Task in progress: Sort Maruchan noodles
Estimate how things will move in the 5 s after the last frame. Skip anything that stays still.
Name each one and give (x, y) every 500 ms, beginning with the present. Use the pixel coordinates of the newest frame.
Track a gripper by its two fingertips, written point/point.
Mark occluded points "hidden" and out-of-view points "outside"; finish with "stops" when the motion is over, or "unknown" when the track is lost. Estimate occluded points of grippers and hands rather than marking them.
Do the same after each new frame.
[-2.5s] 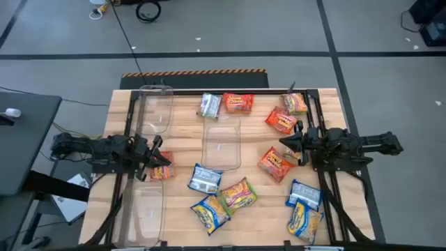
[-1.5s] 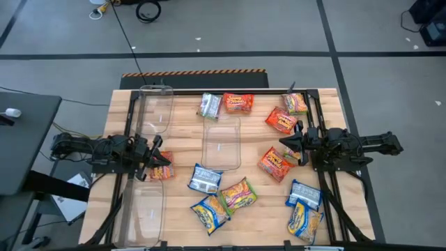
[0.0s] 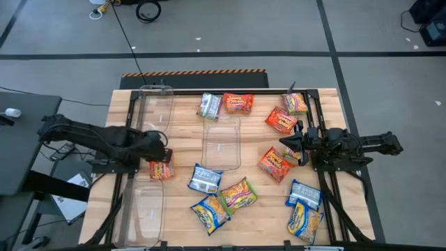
red noodle packet: (162, 166) (163, 166) (181, 165) (183, 163) (186, 163) (188, 164) (185, 163) (180, 134) (169, 100) (165, 99) (162, 99)
robot's left gripper: (163, 160)/(164, 160) (160, 167)/(167, 166) (174, 169)/(180, 168) (164, 162)/(172, 163) (175, 162)/(182, 162) (178, 164)/(182, 164) (181, 162)/(181, 162) (173, 123)/(173, 123) (157, 90)/(157, 90) (155, 87)/(155, 87) (157, 90)/(157, 90)
robot's right gripper: (279, 140)/(279, 139) (279, 140)/(279, 139) (279, 140)/(279, 139) (279, 140)/(279, 139) (279, 140)/(279, 139) (279, 140)/(279, 139) (279, 140)/(279, 139) (280, 139)/(280, 138) (287, 121)/(287, 120) (266, 113)/(266, 112) (249, 115)/(251, 112)

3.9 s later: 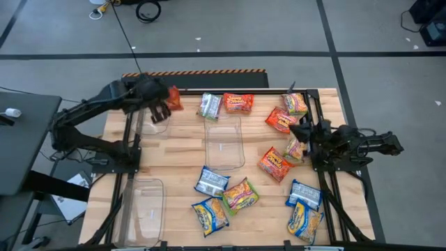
red noodle packet: (169, 100) (166, 99) (163, 99) (160, 99) stops
red noodle packet: (238, 103) (238, 103) (238, 103) (238, 103) (238, 103) (238, 103) (242, 105) (251, 116) (253, 119) (252, 120) (246, 121)
robot's left gripper: (159, 95)/(159, 95) (154, 84)/(154, 84) (157, 91)/(157, 91) (158, 89)/(158, 91) (154, 84)/(155, 86) (152, 87)/(154, 90) (160, 91)/(162, 93) (156, 91)/(158, 92) (164, 104)/(166, 105) (173, 96)/(175, 97) (181, 97)/(183, 99)
robot's right gripper: (288, 124)/(288, 123) (271, 114)/(271, 114) (252, 113)/(254, 111) (244, 115)/(248, 108) (246, 111)/(251, 104) (248, 110)/(251, 103) (245, 112)/(248, 105) (251, 112)/(254, 106) (248, 114)/(252, 108) (247, 116)/(249, 114) (248, 100)/(248, 100)

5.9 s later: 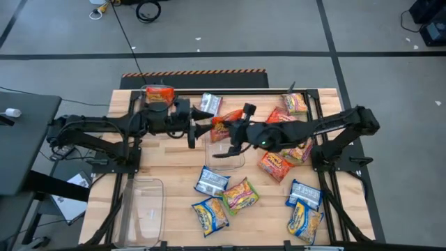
red noodle packet: (226, 125) (208, 119) (190, 112) (172, 105) (167, 98) (165, 97) (163, 100) stops
robot's left gripper: (214, 117)/(216, 127) (211, 117)/(213, 126) (214, 123)/(214, 126) (163, 105)/(164, 108) (156, 96)/(157, 99) (160, 99)/(161, 102) (155, 96)/(157, 102) (155, 97)/(158, 103) (152, 90)/(157, 97) (152, 92)/(160, 99) (179, 120)/(184, 127)
robot's right gripper: (222, 121)/(222, 120) (217, 122)/(217, 121) (214, 123)/(215, 119) (227, 128)/(231, 113) (222, 128)/(227, 115) (222, 121)/(228, 109) (223, 122)/(229, 110) (223, 124)/(228, 111) (235, 122)/(241, 108) (269, 130)/(275, 117) (278, 157)/(284, 147)

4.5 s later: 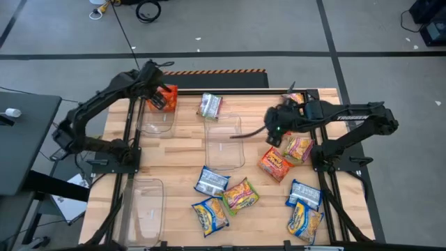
red noodle packet: (275, 165) (275, 165) (274, 165) (271, 152) (254, 131) (232, 127) (219, 130) (214, 126) (183, 112) (156, 105) (153, 108)
robot's left gripper: (152, 92)/(160, 99) (179, 120)/(184, 127) (183, 141)/(186, 150) (183, 136)/(187, 145) (205, 129)/(204, 139) (213, 114)/(216, 129) (218, 121)/(221, 136) (220, 120)/(221, 130) (186, 102)/(187, 110) (157, 100)/(158, 107) (164, 108)/(163, 114)
robot's right gripper: (269, 130)/(275, 117) (278, 157)/(284, 147) (275, 165)/(279, 158) (272, 153)/(272, 153) (261, 123)/(261, 123) (232, 126)/(232, 126) (222, 129)/(221, 129) (217, 130)/(216, 129) (234, 124)/(234, 110) (237, 125)/(240, 112) (235, 116)/(238, 104)

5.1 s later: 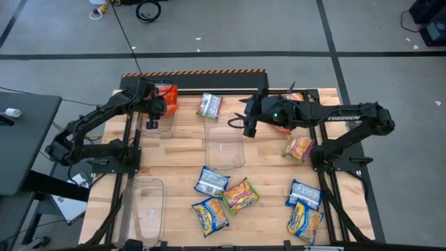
red noodle packet: (154, 109) (155, 111) (152, 118) (156, 117) (157, 116) (157, 115) (158, 114) (158, 112) stops
robot's left gripper: (165, 108)/(165, 114) (161, 104)/(162, 114) (154, 109)/(155, 118) (162, 112)/(161, 115) (164, 109)/(163, 111) (159, 104)/(158, 107) (151, 120)/(155, 121) (155, 128)/(156, 128) (164, 120)/(164, 120) (159, 119)/(160, 120) (153, 117)/(159, 118)
robot's right gripper: (235, 114)/(239, 101) (235, 112)/(240, 100) (235, 111)/(240, 99) (235, 112)/(240, 99) (239, 115)/(243, 102) (238, 116)/(242, 103) (237, 116)/(242, 104) (237, 121)/(241, 109) (240, 122)/(245, 110) (264, 124)/(270, 115) (280, 129)/(285, 121)

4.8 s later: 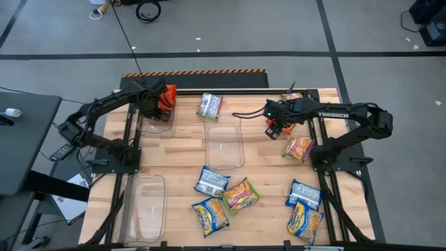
red noodle packet: (282, 121) (280, 118) (277, 116) (256, 100) (226, 90) (208, 93) (208, 92) (208, 92) (197, 94) (172, 105) (160, 115)
robot's left gripper: (152, 118)/(157, 120) (162, 110)/(166, 111) (169, 108)/(171, 111) (174, 110)/(177, 114) (190, 104)/(198, 117) (196, 90)/(207, 101) (200, 91)/(210, 102) (203, 89)/(210, 97) (199, 89)/(201, 92) (157, 111)/(157, 114) (159, 123)/(158, 126)
robot's right gripper: (274, 127)/(280, 120) (277, 131)/(282, 124) (276, 123)/(276, 123) (255, 92)/(255, 92) (227, 92)/(227, 92) (210, 90)/(210, 90) (207, 91)/(207, 91) (205, 96)/(205, 96) (204, 92)/(208, 89) (240, 75)/(247, 68) (261, 78)/(268, 69)

